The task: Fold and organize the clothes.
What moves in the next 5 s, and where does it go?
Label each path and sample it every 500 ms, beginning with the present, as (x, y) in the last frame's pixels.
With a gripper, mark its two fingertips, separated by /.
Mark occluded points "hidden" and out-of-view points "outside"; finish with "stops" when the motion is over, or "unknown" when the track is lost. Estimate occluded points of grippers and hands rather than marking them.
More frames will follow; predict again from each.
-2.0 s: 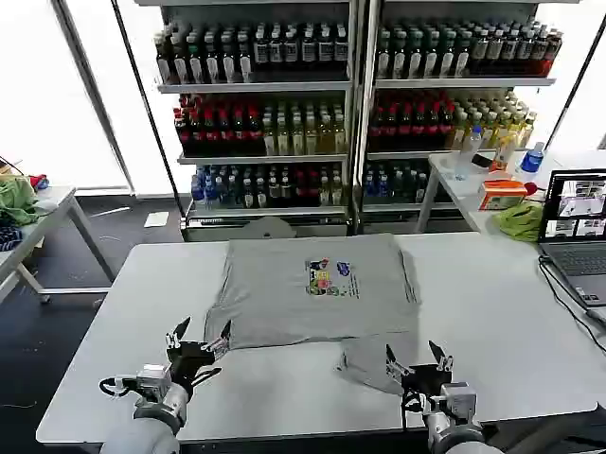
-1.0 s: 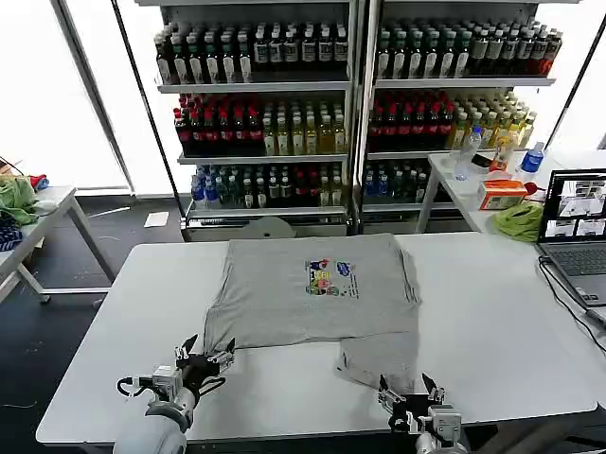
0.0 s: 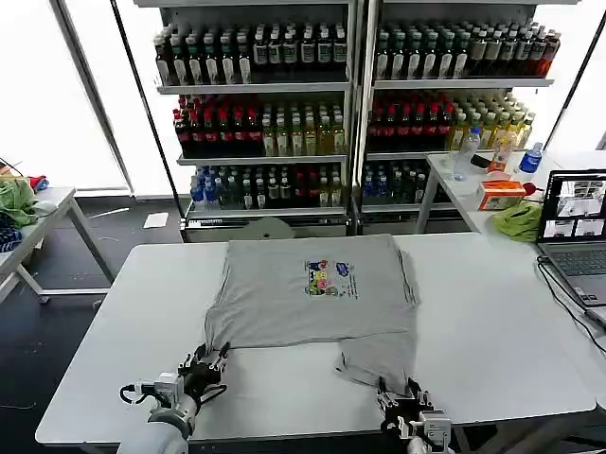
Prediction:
grey printed T-shirt: (320, 295) (319, 295) (318, 293) (314, 276) (311, 270) stops
robot's left gripper: (220, 348)/(220, 348) (223, 349)/(223, 349) (221, 329)/(221, 329) (220, 306)/(220, 306) (220, 289)/(220, 289) (231, 278)/(231, 278) (234, 273)/(236, 273) (215, 272)/(242, 271) (209, 277)/(237, 277) (205, 291)/(234, 290) (199, 298)/(228, 296)
robot's right gripper: (392, 382)/(392, 382) (394, 379)/(394, 379) (403, 335)/(403, 335) (408, 287)/(408, 287) (397, 257)/(397, 257) (388, 245)/(388, 245) (383, 250)/(392, 249) (371, 249)/(399, 250) (387, 261)/(416, 262) (397, 280)/(427, 280) (395, 285)/(425, 285)

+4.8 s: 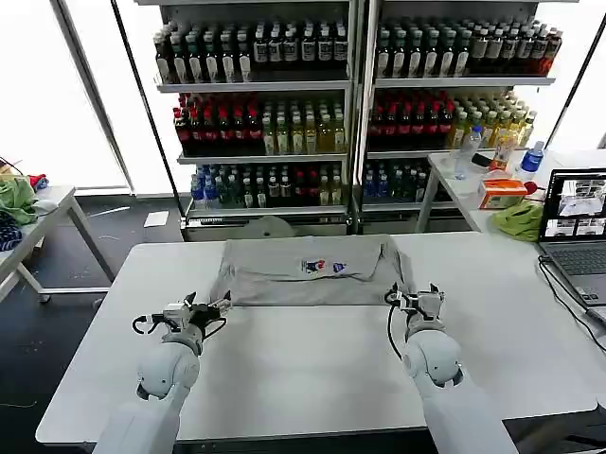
grey printed T-shirt: (311, 270) (311, 270) (313, 271) (316, 272) (319, 275) (323, 286) (328, 301) (333, 324) (337, 338) stops
robot's left gripper: (200, 293)/(229, 292) (199, 301)/(228, 300) (220, 302)/(221, 302) (229, 303)/(229, 303) (230, 302)/(230, 302) (222, 307)/(222, 307) (217, 338)/(217, 338) (216, 370)/(216, 370) (199, 389)/(235, 390) (184, 387)/(222, 387) (163, 340)/(203, 340)
robot's right gripper: (396, 283)/(427, 283) (392, 291)/(422, 291) (406, 299)/(406, 299) (407, 309)/(407, 309) (410, 315)/(410, 315) (421, 314)/(421, 314) (438, 345)/(438, 345) (454, 367)/(454, 367) (452, 375)/(493, 380) (476, 357)/(520, 365) (481, 305)/(523, 312)

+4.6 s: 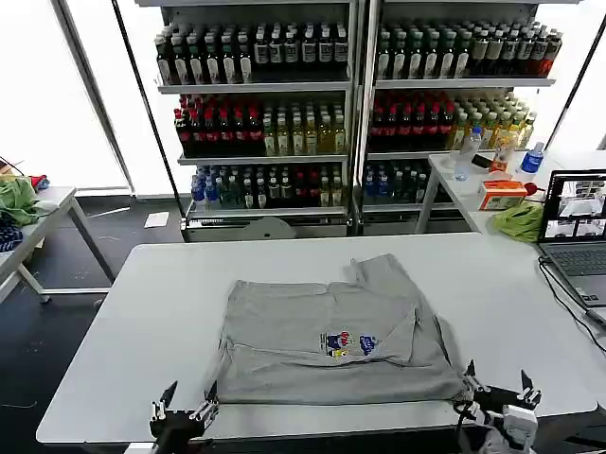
robot's left gripper: (178, 381)/(217, 380) (166, 327)/(205, 329) (193, 283)/(226, 290) (221, 266)/(249, 272) (234, 268)/(260, 272) (237, 271)/(263, 275) (229, 275)/(255, 279) (229, 280)/(254, 283) (243, 286)/(243, 286) (249, 287)/(249, 287) (249, 281)/(249, 281)
robot's right gripper: (482, 350)/(526, 359) (475, 291)/(516, 297) (421, 238)/(456, 235) (394, 234)/(422, 226) (394, 244)/(420, 237) (387, 252)/(413, 246) (379, 259)/(404, 253) (375, 264)/(400, 259) (382, 268)/(395, 265) (390, 270)/(390, 270) (390, 267)/(390, 267)

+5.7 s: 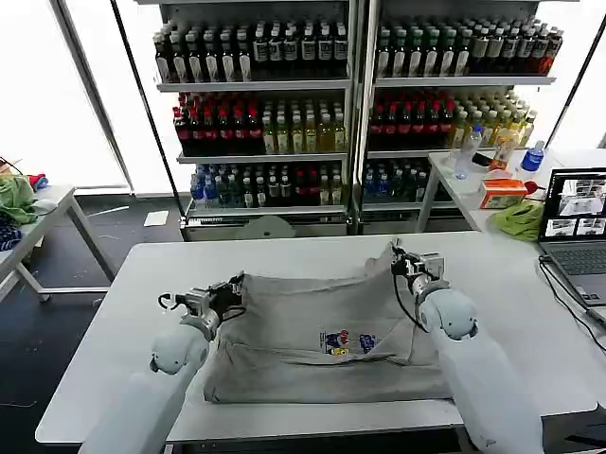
grey printed T-shirt: (337, 337) (337, 332) (336, 343) (335, 354) (336, 359) stops
robot's left gripper: (243, 276)/(243, 276) (233, 279)/(233, 279) (228, 292)/(228, 292) (230, 313)/(230, 313) (232, 329)/(232, 329) (219, 328)/(248, 337) (216, 324)/(245, 333) (204, 319)/(236, 324) (210, 334)/(241, 335) (221, 343)/(240, 342) (236, 350)/(236, 350)
robot's right gripper: (395, 244)/(395, 244) (405, 241)/(405, 241) (412, 266)/(412, 266) (425, 295)/(425, 295) (433, 326)/(433, 326) (434, 339)/(434, 339) (425, 344)/(460, 342) (440, 311)/(478, 311) (445, 296)/(484, 295) (445, 294)/(483, 294) (450, 291)/(489, 292)

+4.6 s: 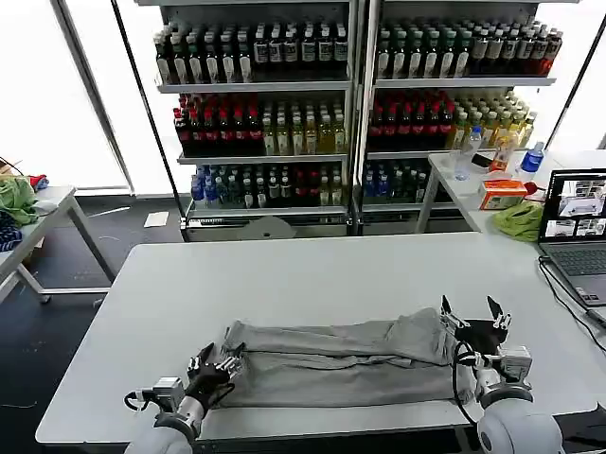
grey printed T-shirt: (337, 363) (332, 363) (305, 361) (188, 350) (131, 344) (162, 347) (178, 348) (190, 349) stops
robot's left gripper: (230, 345)/(231, 345) (236, 351)/(236, 351) (218, 343)/(218, 343) (84, 316)/(84, 316) (41, 298)/(41, 298) (138, 312)/(138, 312) (205, 318)/(205, 318) (225, 318)/(251, 324) (243, 326)/(274, 333) (222, 301)/(254, 303) (147, 308)/(180, 306)
robot's right gripper: (446, 293)/(485, 293) (452, 290)/(491, 291) (455, 286)/(494, 286) (451, 281)/(490, 281) (455, 282)/(494, 284) (463, 291)/(503, 293) (466, 300)/(506, 303) (464, 306)/(504, 309) (459, 305)/(499, 307) (453, 297)/(492, 298) (441, 291)/(478, 292)

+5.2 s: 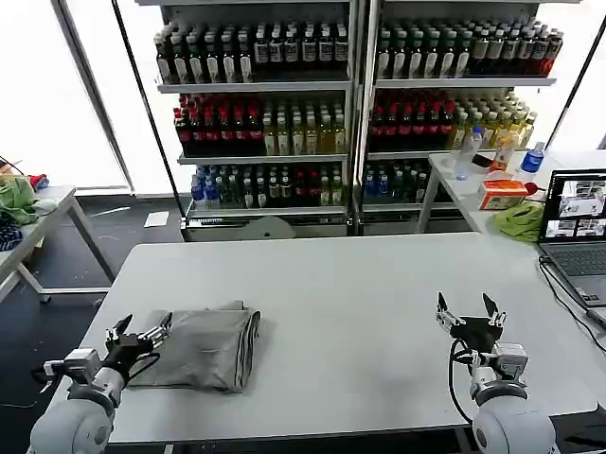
grey printed T-shirt: (192, 349) (192, 349) (192, 349) (192, 349) (153, 341) (105, 332) (124, 327) (190, 325) (255, 323) (294, 329) (310, 331)
robot's left gripper: (139, 315)/(172, 313) (140, 329)/(172, 327) (143, 339)/(174, 337) (163, 343)/(163, 343) (155, 338)/(155, 338) (72, 309)/(72, 309) (61, 298)/(61, 298) (195, 302)/(195, 302) (281, 298)/(308, 306) (347, 299)/(379, 309) (322, 283)/(353, 288)
robot's right gripper: (441, 291)/(479, 292) (443, 294)/(481, 294) (442, 292)/(480, 293) (442, 291)/(480, 292) (443, 289)/(481, 290) (438, 286)/(475, 286) (441, 290)/(479, 291) (449, 299)/(487, 300) (452, 306)/(491, 309) (453, 309)/(490, 311) (425, 303)/(459, 307)

